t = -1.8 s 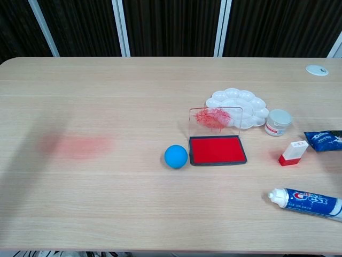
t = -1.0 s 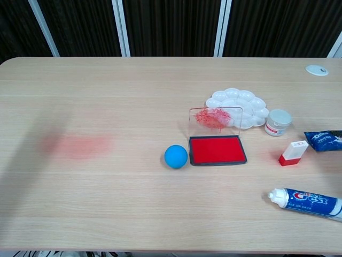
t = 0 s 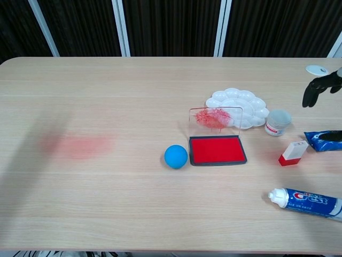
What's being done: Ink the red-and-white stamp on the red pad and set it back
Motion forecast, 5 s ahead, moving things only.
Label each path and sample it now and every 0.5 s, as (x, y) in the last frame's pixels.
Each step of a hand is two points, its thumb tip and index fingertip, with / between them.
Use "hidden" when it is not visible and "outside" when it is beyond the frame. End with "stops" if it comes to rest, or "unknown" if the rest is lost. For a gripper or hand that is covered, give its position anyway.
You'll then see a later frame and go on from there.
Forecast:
red-and-white stamp: (293, 154) (293, 154) (293, 154) (293, 154) (293, 154) (294, 154) (292, 151) (277, 141) (254, 133) (227, 133) (221, 137)
robot hand: (320, 137)/(305, 106) (298, 150)/(286, 126) (295, 155)/(286, 136) (294, 158)/(287, 145) (293, 159)/(288, 148) (292, 160)/(288, 150) (290, 156)/(286, 146) (275, 146)/(272, 136) (252, 139)/(249, 128) (223, 139)/(221, 128) (217, 142)/(216, 131)

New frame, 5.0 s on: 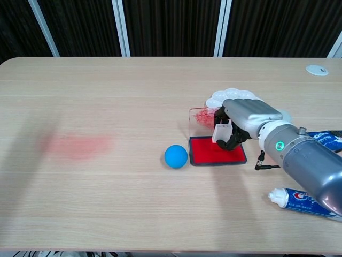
red-and-white stamp: (221, 137) (220, 139) (219, 141) (221, 141) (221, 142) (227, 135) (247, 122) (270, 130) (276, 134) (272, 137) (272, 140)
robot hand: (217, 142)/(216, 131) (217, 144)/(216, 133) (216, 145)/(216, 134) (218, 146)/(217, 134) (218, 147)/(217, 136) (224, 140)/(223, 128) (244, 127)/(243, 115) (267, 135)/(266, 124) (273, 139)/(271, 128) (269, 141)/(268, 131) (269, 144)/(267, 134)

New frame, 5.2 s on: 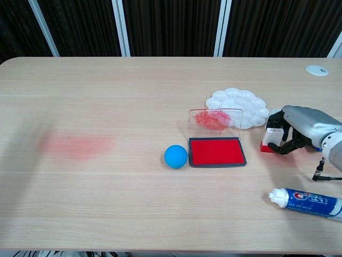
red-and-white stamp: (272, 140) (274, 142) (274, 143) (275, 145) (276, 145) stops
robot hand: (269, 145)/(268, 134) (270, 146)/(269, 136) (270, 148)/(270, 137) (271, 150)/(270, 139) (271, 150)/(270, 139) (271, 150)/(270, 139) (274, 149)/(273, 139) (275, 149)/(273, 138) (275, 151)/(274, 140) (276, 151)/(273, 139) (277, 159)/(268, 133)

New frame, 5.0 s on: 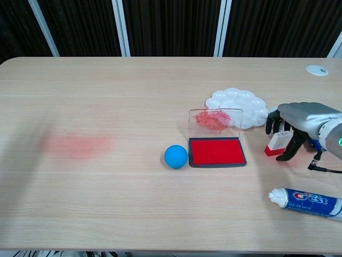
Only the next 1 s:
robot hand: (277, 159)/(268, 133) (282, 151)/(266, 114) (334, 126)/(311, 55)

